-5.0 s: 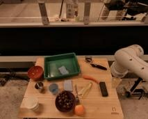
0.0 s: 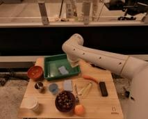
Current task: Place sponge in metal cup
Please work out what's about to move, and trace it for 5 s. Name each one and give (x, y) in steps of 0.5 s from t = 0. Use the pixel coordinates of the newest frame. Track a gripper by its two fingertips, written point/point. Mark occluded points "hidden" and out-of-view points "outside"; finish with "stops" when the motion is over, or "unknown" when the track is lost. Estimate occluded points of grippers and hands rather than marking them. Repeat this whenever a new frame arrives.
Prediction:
robot's right gripper: (73, 68)/(70, 63) (66, 67)/(65, 64) (66, 71)/(60, 61) (65, 72)/(58, 60) (62, 71)/(56, 61) (62, 70)/(57, 60) (62, 70)/(57, 60) (62, 70)/(58, 59) (63, 70)/(60, 59) (64, 70)/(61, 58) (67, 69)/(59, 59)

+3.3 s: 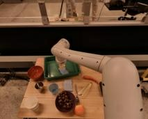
robot's right gripper: (62, 69)/(59, 60) (63, 70)/(59, 59) (63, 70)/(60, 58) (66, 69)/(60, 58) (70, 68)/(58, 62) (71, 70)/(58, 68) (71, 72)/(58, 71) (69, 72)/(60, 71) (65, 71)/(63, 71) stops

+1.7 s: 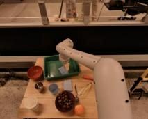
robot's right gripper: (67, 69)/(59, 59) (70, 68)/(58, 65) (71, 71)/(58, 69) (70, 73)/(58, 71) (67, 72)/(61, 71) (64, 71)/(63, 71) (64, 71)/(63, 70) (65, 71)/(63, 70) (66, 71)/(62, 70) (65, 71)/(63, 70) (68, 71)/(61, 70)

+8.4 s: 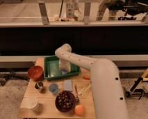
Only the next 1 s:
light blue sponge: (64, 71) (62, 70) (60, 69)
robot's right gripper: (65, 69)/(64, 69) (62, 68)/(61, 68) (60, 68)/(59, 68)

